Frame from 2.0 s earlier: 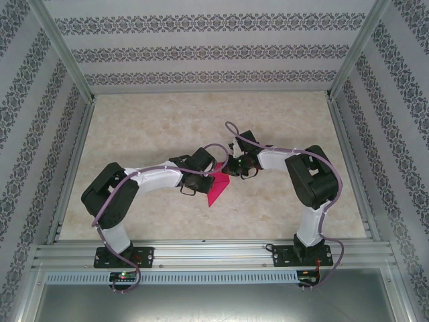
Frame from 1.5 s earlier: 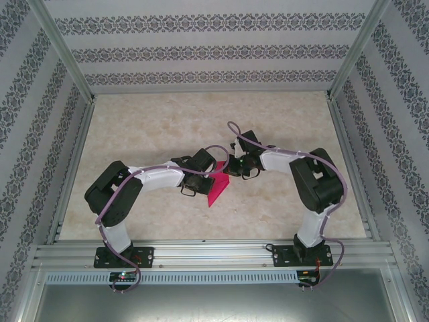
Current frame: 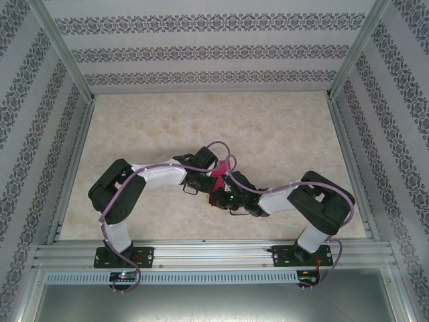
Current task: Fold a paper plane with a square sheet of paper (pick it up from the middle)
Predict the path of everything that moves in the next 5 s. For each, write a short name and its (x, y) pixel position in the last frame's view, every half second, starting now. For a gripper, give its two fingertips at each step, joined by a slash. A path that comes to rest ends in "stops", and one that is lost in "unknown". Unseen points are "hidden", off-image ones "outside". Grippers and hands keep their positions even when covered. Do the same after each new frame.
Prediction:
robot's right gripper: (209, 200)/(209, 200) (218, 185)/(218, 185) (215, 185)/(215, 185) (216, 185)/(216, 185) (219, 190)/(219, 190) (219, 189)/(219, 189) (220, 183)/(220, 183) (221, 187)/(221, 187) (219, 191)/(220, 191) (222, 187)/(222, 187) (226, 184)/(227, 184)

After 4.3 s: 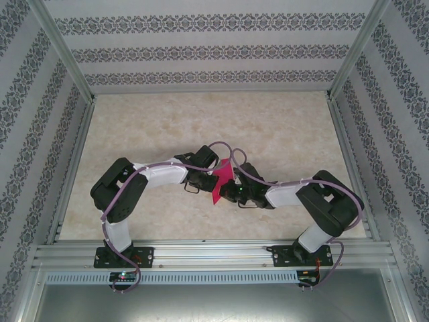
robot's left gripper: (212, 187)/(212, 187) (212, 187)/(212, 187) (212, 187)/(212, 187) (212, 187)/(212, 187) (212, 187)/(212, 187) (212, 187)/(212, 187) (212, 187)/(212, 187) (210, 186)/(212, 187) (207, 183)/(210, 184) (215, 195)/(216, 195) (212, 193)/(212, 193)
robot's right gripper: (220, 193)/(220, 193) (226, 181)/(226, 181) (227, 181)/(227, 181) (230, 175)/(230, 176) (228, 178)/(228, 178) (227, 176)/(227, 176) (224, 173)/(224, 173) (224, 176)/(224, 176) (226, 176)/(226, 176) (235, 178)/(238, 180) (223, 186)/(229, 190)

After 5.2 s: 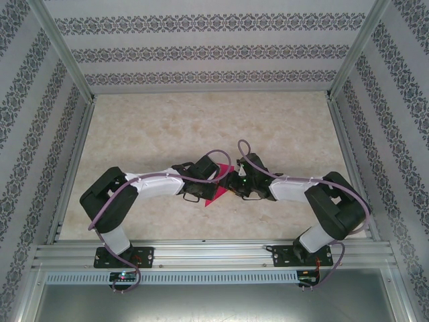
robot's left gripper: (212, 193)/(212, 193) (211, 191)/(211, 191) (210, 190)/(211, 190) (208, 188)/(208, 188) (209, 188)/(209, 188) (200, 189)/(207, 191) (200, 196)/(208, 200) (202, 198)/(207, 200) (203, 197)/(204, 198) (201, 198)/(201, 198) (206, 200)/(207, 200)
robot's right gripper: (219, 184)/(226, 188) (219, 182)/(226, 186) (222, 182)/(229, 186) (224, 178)/(231, 184) (218, 179)/(222, 181) (217, 181)/(217, 181) (214, 186)/(214, 186) (214, 185)/(214, 185) (215, 180)/(218, 183) (218, 178)/(225, 182) (227, 173)/(234, 176)

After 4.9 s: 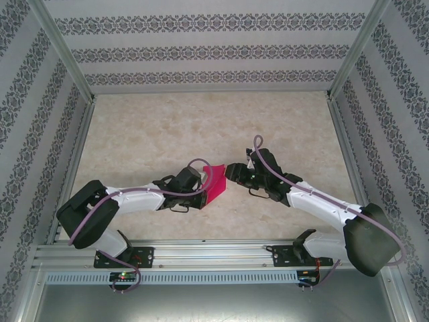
robot's left gripper: (205, 200)/(205, 200) (207, 201)/(207, 201) (203, 202)/(203, 202) (201, 201)/(201, 201) (198, 200)/(199, 201) (200, 202)/(201, 202) (201, 202)/(201, 202) (201, 201)/(202, 201) (201, 201)/(202, 201) (199, 203)/(201, 202) (197, 204)/(197, 204)
robot's right gripper: (226, 172)/(234, 175) (224, 176)/(231, 179) (216, 185)/(220, 186) (215, 187)/(217, 188) (217, 191)/(219, 192) (214, 184)/(217, 185) (205, 184)/(207, 185) (204, 182)/(207, 183) (201, 182)/(204, 183) (200, 184)/(203, 185) (205, 172)/(209, 174)

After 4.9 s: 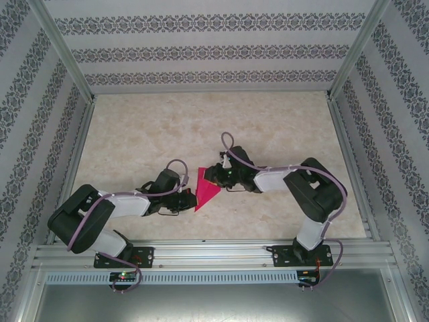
robot's left gripper: (197, 204)/(197, 204) (197, 204)/(197, 204) (195, 205)/(196, 205) (190, 211)/(192, 210) (190, 206)/(195, 205) (194, 208)/(195, 208) (190, 209)/(191, 209) (197, 196)/(197, 196) (197, 203)/(197, 203) (190, 209)/(191, 209) (184, 211)/(185, 210)
robot's right gripper: (204, 177)/(207, 179) (199, 181)/(201, 182) (198, 185)/(199, 185) stops

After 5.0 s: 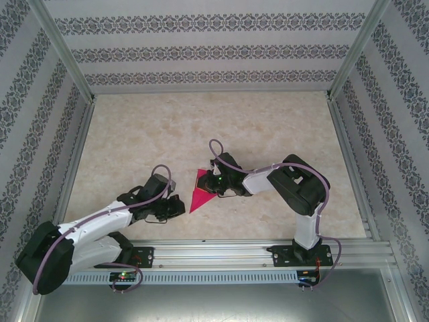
robot's left gripper: (184, 211)/(185, 211) (194, 209)/(194, 209) (181, 211)/(183, 210) (197, 197)/(198, 196) stops
robot's right gripper: (198, 186)/(199, 186) (198, 186)/(199, 186) (199, 186)/(200, 187) (199, 186)/(200, 187) (209, 183)/(210, 184) (205, 188)/(205, 188) (221, 176)/(222, 176) (230, 164)/(231, 164) (220, 180)/(220, 180) (231, 170)/(232, 171) (211, 185)/(212, 185)

